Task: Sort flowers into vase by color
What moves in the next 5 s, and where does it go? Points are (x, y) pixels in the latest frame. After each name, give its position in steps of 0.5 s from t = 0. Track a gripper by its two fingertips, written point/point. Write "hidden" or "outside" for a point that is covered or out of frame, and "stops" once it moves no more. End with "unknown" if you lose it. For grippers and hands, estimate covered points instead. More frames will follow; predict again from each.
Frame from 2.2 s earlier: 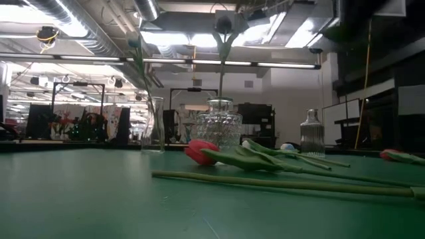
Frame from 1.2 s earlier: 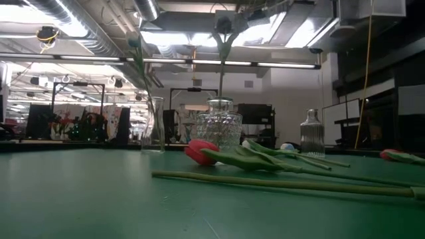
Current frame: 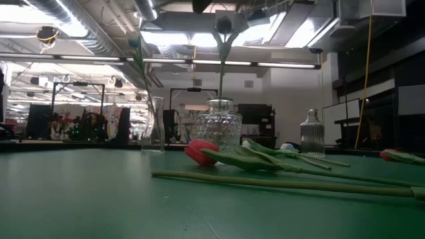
dark blue tulip: (201, 4) (201, 5) (202, 6) (205, 9) (209, 9) (214, 9) (212, 12) (210, 21) (212, 28) (213, 38) (215, 49)
robot's left gripper: outside outside outside outside outside outside outside outside (216, 9)/(216, 9) (209, 25)/(209, 25) (220, 39)/(220, 39)

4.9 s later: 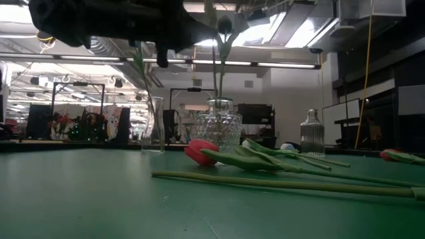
dark blue tulip: (214, 46) (220, 59) (222, 63) (222, 65) stops
dark blue tulip: hidden hidden hidden hidden hidden hidden hidden hidden (33, 195) (67, 80) (110, 7)
robot's left gripper: (217, 35)/(217, 34) (225, 50)/(226, 49) (221, 69)/(227, 62) (167, 48)/(166, 29) (39, 25)/outside outside outside outside outside outside outside

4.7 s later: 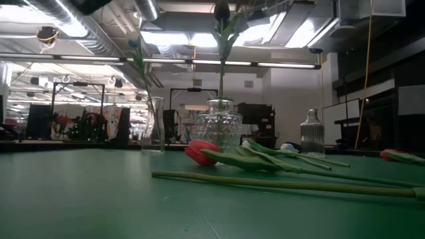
dark blue tulip: (90, 4) (123, 10) (145, 13) (151, 13) (157, 13) (163, 11) (169, 7) (193, 1) hidden hidden hidden
robot's left gripper: outside (118, 8)/(118, 8) (135, 13)/(134, 12) (143, 13)/(142, 12) (146, 13)/(146, 12) outside outside outside outside outside outside
robot's right gripper: outside outside outside/(204, 11) outside/(202, 21) (205, 12)/(205, 18) (208, 14)/(208, 15) (200, 20)/(200, 20) outside outside outside outside

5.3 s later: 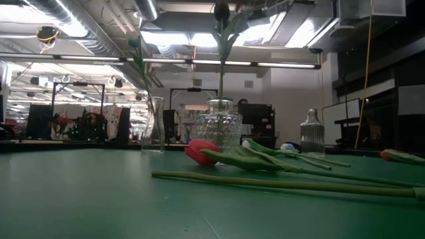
dark blue tulip: hidden hidden hidden (210, 20) (217, 26) (211, 40) (214, 54) (202, 58) (198, 58) stops
robot's left gripper: outside outside outside outside (228, 3)/(228, 3) (218, 34)/(218, 34) (221, 47)/(225, 40) (201, 51)/(208, 36) (192, 40)/(198, 22) (184, 36)/(186, 16) (147, 78)/(146, 57)
robot's right gripper: outside outside outside outside outside outside outside outside (350, 75)/(369, 79) (377, 116)/(400, 120) (403, 120)/outside

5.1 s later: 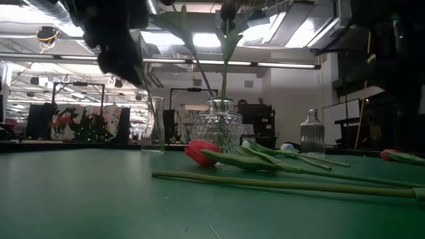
red tulip: (412, 159) (412, 159) (412, 159) (402, 159) (359, 119) (332, 78) (306, 39) (284, 8) (277, 15) (273, 15) (263, 22)
robot's left gripper: (139, 85)/(139, 66) (128, 90)/(129, 73) (122, 94)/(124, 77) (122, 93)/(125, 76) (134, 48)/(140, 19) outside outside outside outside (256, 19)/(260, 1) (262, 26)/(263, 9)
robot's right gripper: (415, 120)/outside outside outside outside (354, 117)/(354, 117) (297, 20)/(297, 20) outside outside (272, 6)/(272, 6) (271, 11)/(271, 11) (265, 30)/(265, 30)

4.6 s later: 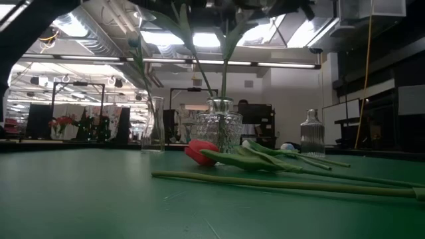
red tulip: (271, 16) (262, 23) (262, 24) (262, 26) (265, 27) (269, 29) (273, 29) (277, 38) (282, 53) (282, 50) (280, 48)
robot's left gripper: (257, 22)/(261, 5) (262, 26)/(263, 9) (269, 27)/(269, 11) (275, 24)/(275, 7) (277, 24)/(278, 15) (277, 23)/(277, 23) (279, 22)/(279, 22) (284, 35)/(284, 35) (293, 44)/(293, 44) (295, 35)/(295, 35) (293, 32)/(293, 32)
robot's right gripper: (268, 14)/(268, 14) (264, 31)/(264, 31) (261, 29)/(261, 29) (263, 29)/(263, 29) (266, 34)/(266, 34) (266, 33)/(269, 35) (278, 43)/(285, 48) (319, 12)/(328, 14) (328, 11)/(338, 14) (331, 15)/(340, 17) (331, 15)/(340, 17)

